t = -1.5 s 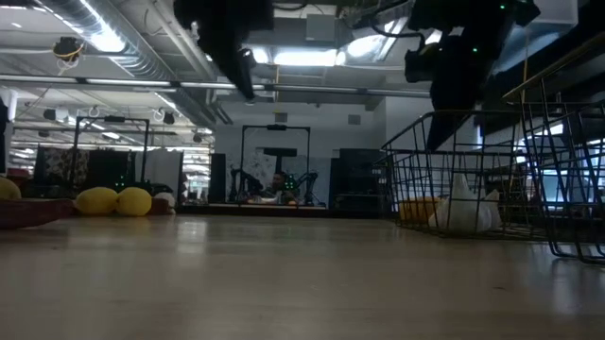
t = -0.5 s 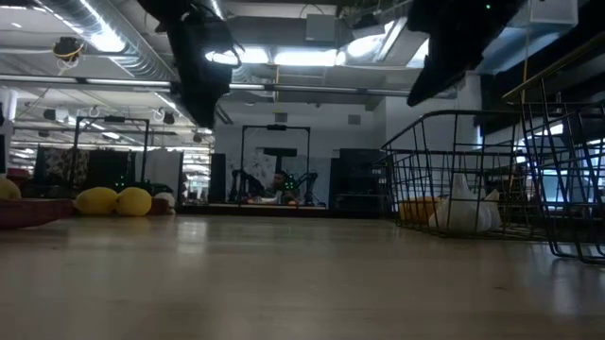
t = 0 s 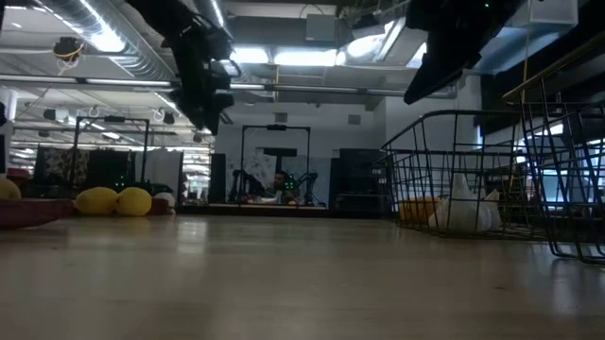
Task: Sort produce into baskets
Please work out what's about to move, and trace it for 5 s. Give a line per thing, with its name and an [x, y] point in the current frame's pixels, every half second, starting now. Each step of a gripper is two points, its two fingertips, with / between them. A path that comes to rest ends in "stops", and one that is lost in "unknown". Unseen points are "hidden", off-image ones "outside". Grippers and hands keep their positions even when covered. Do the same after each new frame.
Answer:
garlic bulb: [164, 201] [164, 201] [164, 201] [164, 201] [167, 200] [186, 185] [241, 131] [289, 81] [312, 51] [317, 49] [323, 44]
robot's left gripper: [202, 130]/[215, 135] [189, 166]/[202, 173] [164, 189]/[179, 198] [160, 196]/[174, 204] [160, 203]/[168, 207] [180, 182]/[186, 184] [236, 128]/[240, 125] [289, 79]/[287, 68] [314, 50]/[310, 37] [316, 55]/[314, 41] [322, 46]/[320, 29]
robot's right gripper: [407, 99]/[406, 103] [407, 100]/[407, 103] [407, 100]/[407, 104] [407, 100]/[407, 104] [407, 100]/[407, 104] [407, 100]/[407, 104] [397, 90]/[396, 94] [364, 60]/[363, 63] [323, 39]/[323, 38] [322, 24]/[322, 19] [319, 27]/[319, 22]

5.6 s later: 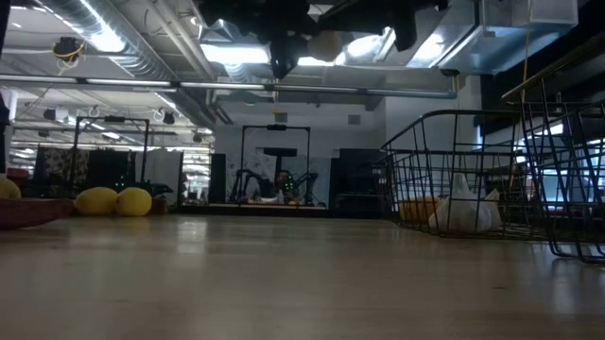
garlic bulb: [324, 44] [370, 48] [416, 51] [472, 96] [503, 145] [506, 174] [504, 201] [506, 213] [510, 212] stops
robot's left gripper: [323, 47]/[321, 30] [309, 71]/[307, 43] [298, 82]/[293, 56] [299, 79]/[292, 53] [301, 78]/[294, 53] [301, 78]/[293, 53] [301, 78]/[293, 53] [301, 78]/[293, 53] [301, 78]/[293, 53] [307, 73]/[300, 48] [303, 72]/[292, 43]
robot's right gripper: [321, 29]/[321, 28] [337, 2]/[337, 2] [403, 16]/[403, 16] [459, 78]/[458, 78] [480, 128]/[480, 128] [474, 161]/[474, 161] [475, 182]/[474, 182] [476, 194]/[476, 194] [474, 163]/[472, 167] [414, 79]/[413, 87] [385, 90]/[384, 97]

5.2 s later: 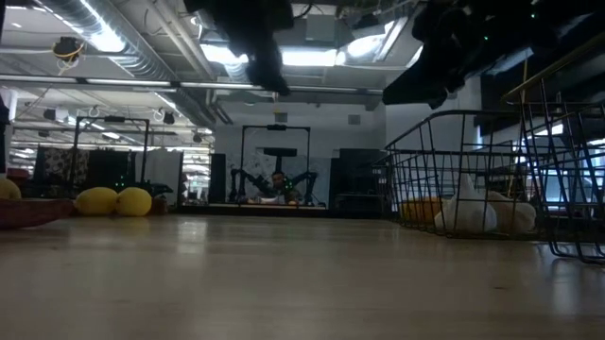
yellow lemon: [133, 202] [133, 202] [133, 202] [133, 202] [133, 202] [145, 197] [157, 192] [168, 187] [217, 117] [233, 78] [237, 64]
robot's left gripper: [287, 92]/[280, 62] [230, 125]/[235, 119] [184, 132]/[202, 135] [158, 165]/[173, 175] [131, 185]/[152, 197] [122, 199]/[144, 210] [131, 210]/[141, 216] [165, 194]/[171, 199] [228, 131]/[228, 121] [247, 87]/[236, 62] [250, 83]/[238, 58]
robot's right gripper: [384, 96]/[383, 102] [382, 91]/[381, 98] [382, 93]/[382, 99] [381, 90]/[380, 97] [379, 86]/[378, 93] [379, 86]/[378, 93] [379, 86]/[378, 93] [379, 86]/[379, 93] [366, 53]/[365, 70] [326, 49]/[325, 61] [284, 41]/[280, 40]

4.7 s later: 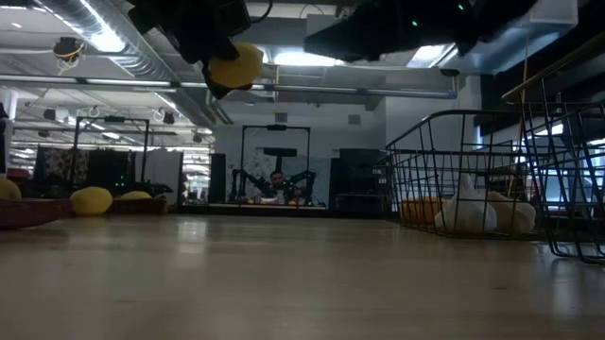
yellow lemon: [235, 65] [242, 59] [252, 52] [261, 51] [263, 51] [265, 59] [306, 74] [357, 89] [401, 108] [424, 141] [436, 172]
robot's left gripper: [248, 84]/[236, 59] [256, 77]/[244, 52] [270, 66]/[258, 40] [281, 65]/[267, 38] [280, 67]/[266, 39] [282, 77]/[272, 51] [274, 78]/[262, 44] [257, 100]/[250, 74] stops
robot's right gripper: [305, 42]/[304, 49] [277, 41]/[273, 38] [276, 40]/[271, 31] [272, 48]/[266, 41] [270, 52]/[265, 46] [271, 57]/[268, 54] [282, 63]/[281, 60] [348, 75]/[350, 69] [403, 103]/[408, 101] [423, 138]/[430, 139] [426, 167]/[436, 168]

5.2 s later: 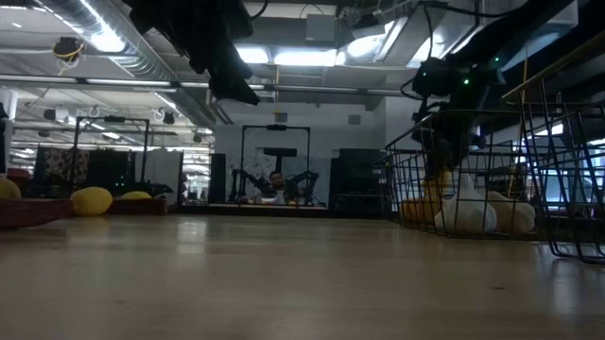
yellow lemon: [438, 184] [435, 197] [423, 202] [407, 206] [398, 209] stops
yellow lemon: [91, 201] [91, 201] [91, 201] [91, 201] [91, 201] [91, 201] [91, 201] [91, 201] [91, 201] [90, 201] [110, 193]
robot's left gripper: [258, 102]/[250, 77] [260, 103]/[252, 79] [261, 102]/[253, 76] [264, 99]/[258, 73] [233, 130]/[237, 118] [157, 148]/[173, 154] [116, 152]/[133, 163] [101, 172]/[115, 185] [89, 188]/[101, 203] [95, 200]/[107, 209] [113, 204]/[119, 210]
robot's right gripper: [430, 178]/[440, 177] [427, 191]/[438, 189] [425, 191]/[440, 189] [408, 151]/[422, 152] [377, 84]/[385, 94] [368, 73]/[377, 83] [368, 74]/[378, 84] [371, 78]/[380, 87] stops

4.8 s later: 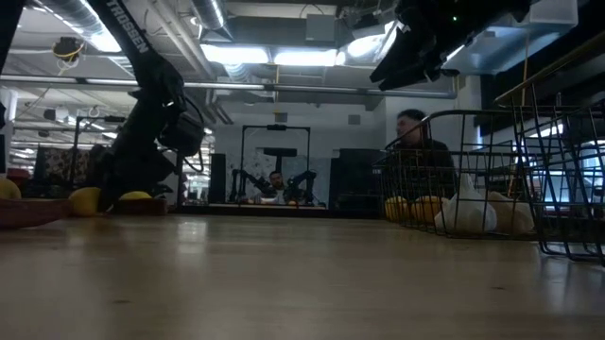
yellow lemon: [89, 201] [143, 180] [205, 116] [245, 73] [270, 42] [284, 36] [293, 42] [298, 45] [336, 39] [389, 62] [432, 95]
robot's left gripper: [96, 204]/[103, 211] [151, 178]/[159, 182] [211, 119]/[218, 111] [251, 76]/[254, 62] [277, 33]/[276, 14] [297, 37]/[296, 19] [305, 41]/[305, 23] [304, 48]/[306, 27] [283, 43]/[282, 19] [278, 55]/[278, 34] [278, 56]/[278, 35]
robot's right gripper: [372, 80]/[381, 90] [371, 79]/[379, 90] [358, 94]/[366, 102] [331, 62]/[338, 75] [304, 54]/[308, 73] [288, 39]/[291, 61] [289, 41]/[291, 57] [289, 42]/[291, 57] [324, 45]/[328, 54] [387, 73]/[393, 74] [429, 108]/[438, 106]

